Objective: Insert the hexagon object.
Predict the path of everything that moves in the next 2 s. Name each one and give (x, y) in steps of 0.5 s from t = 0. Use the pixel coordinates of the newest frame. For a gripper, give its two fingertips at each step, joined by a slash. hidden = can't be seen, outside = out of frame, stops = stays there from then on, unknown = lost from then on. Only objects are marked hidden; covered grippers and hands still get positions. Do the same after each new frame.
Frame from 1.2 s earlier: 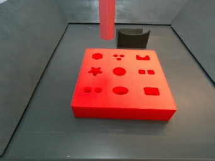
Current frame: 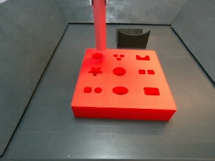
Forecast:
red hexagonal peg: (100, 23) (99, 27) (95, 32) (96, 36) (97, 46)
robot gripper: (92, 5)/(107, 5) (91, 11)/(106, 11) (86, 18)/(101, 19) (89, 23)/(103, 23) (89, 35)/(103, 35)

